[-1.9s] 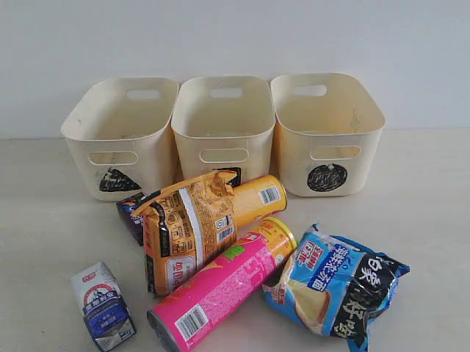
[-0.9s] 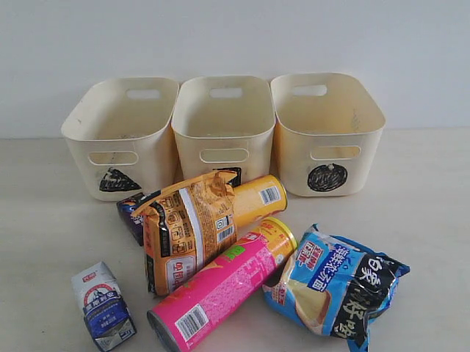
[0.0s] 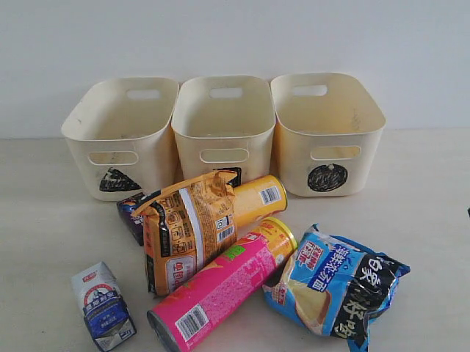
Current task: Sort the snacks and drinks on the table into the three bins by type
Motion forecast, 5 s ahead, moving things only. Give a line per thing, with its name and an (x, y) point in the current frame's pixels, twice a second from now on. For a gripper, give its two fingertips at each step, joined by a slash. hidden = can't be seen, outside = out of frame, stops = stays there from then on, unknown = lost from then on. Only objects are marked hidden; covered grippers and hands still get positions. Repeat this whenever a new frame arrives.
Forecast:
blue noodle packet: (336, 286) (336, 286) (336, 286) (334, 287) (323, 294) (319, 298) (319, 298) (317, 297) (308, 297) (356, 292) (363, 254)
pink chip can: (222, 286) (222, 286) (222, 286) (221, 287) (213, 293) (209, 297) (208, 297) (207, 298) (200, 303) (218, 312) (231, 317)
robot's right gripper: outside (399, 240)/(419, 249) (375, 248)/(423, 275) (347, 248)/(393, 278) (310, 254)/(352, 287) (320, 258)/(362, 281) (359, 277)/(410, 310) (318, 273)/(366, 312) (325, 292)/(342, 303) (371, 277)/(384, 288) (378, 230)/(385, 236)

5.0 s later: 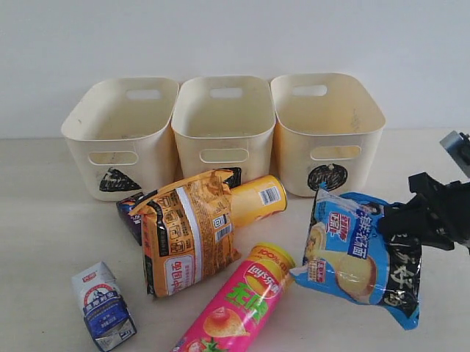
blue noodle packet: (363, 251) (361, 215) (363, 95) (337, 76) (328, 98) (326, 123) (326, 128) stops
pink chip can: (231, 318) (239, 320) (266, 328) (276, 331) (261, 326) (250, 323) (261, 326) (272, 330) (270, 329) (255, 324) (247, 321)
robot's right gripper: (378, 229)/(385, 235) (376, 207)/(383, 214) (397, 51)/(404, 58) (348, 47)/(355, 51) (340, 52)/(366, 60) (340, 32)/(352, 34) (347, 66)/(347, 66) (247, 119)/(247, 119) (166, 194)/(155, 159) (175, 236)/(158, 177) (190, 248)/(171, 193)

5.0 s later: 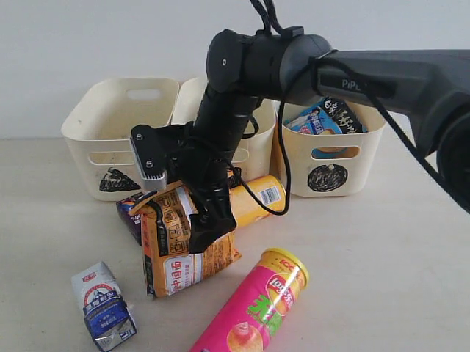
orange noodle packet: (187, 232) (187, 233) (187, 242) (184, 223) (186, 188) (217, 136) (274, 93) (330, 51) (324, 89) (314, 111) (310, 119)
pink chip can: (247, 321) (258, 325) (272, 330) (265, 328) (263, 327) (266, 328) stops
robot's right gripper: (190, 248)/(171, 193) (190, 263)/(179, 209) (185, 255)/(182, 237) (183, 249)/(180, 231) (171, 207)/(169, 187) (225, 131)/(233, 116) (295, 56)/(310, 51) (314, 42)/(330, 42) (310, 75)/(325, 78) (298, 71)/(338, 79) (345, 70)/(345, 70)

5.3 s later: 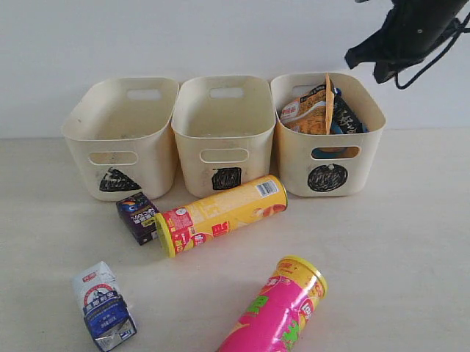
blue and white milk carton: (104, 307) (104, 307) (104, 307) (104, 307) (104, 307) (104, 307) (104, 307) (108, 277) (114, 228) (121, 180) (203, 70)
robot's right gripper: (380, 78)/(380, 78) (441, 58)/(441, 58) (386, 88)/(386, 88) (267, 201)/(267, 201) (160, 245)/(160, 245) (64, 326)/(104, 271) (65, 319)/(110, 268) (87, 327)/(109, 299) (75, 309)/(99, 280) (102, 197)/(128, 176) (183, 76)/(209, 66)

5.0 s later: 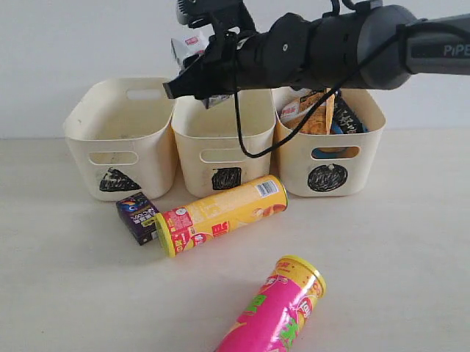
pink chip can: (268, 329) (268, 329) (268, 329) (268, 329) (268, 329) (271, 330) (276, 332) stops
yellow chip can: (222, 215) (222, 215) (222, 215) (228, 224) (235, 237) (244, 252) (250, 262) stops
blue and white milk carton: (203, 70) (225, 76) (231, 100) (227, 130) (225, 147) (225, 147) (225, 147) (225, 147) (225, 147) hidden hidden
robot's right gripper: (183, 76)/(209, 66) (220, 92)/(243, 85) (214, 105)/(236, 98) (206, 105)/(242, 93) (208, 97)/(236, 87) (221, 103)/(222, 102) (206, 102)/(206, 102) (140, 136)/(140, 136) (108, 150)/(108, 150) (90, 208)/(140, 165) (107, 226)/(155, 188)

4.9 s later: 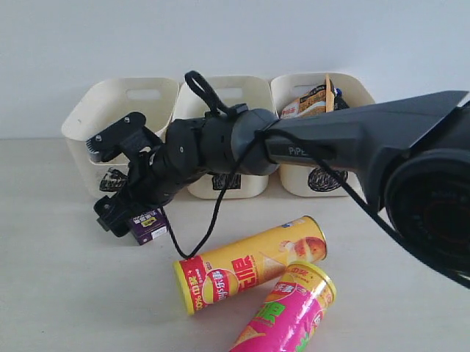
purple juice box: (142, 218) (142, 218) (140, 218) (137, 211) (128, 176) (136, 146) (182, 121) (221, 93) (231, 88) (234, 95) (234, 95)
robot's right gripper: (105, 222)/(153, 183) (115, 242)/(160, 204) (129, 234)/(152, 215) (126, 226)/(149, 207) (114, 193)/(139, 174) (108, 170)/(135, 150) (178, 130)/(201, 115) (214, 101)/(237, 89) (220, 89)/(244, 79) (221, 104)/(244, 94) (219, 106)/(245, 96)

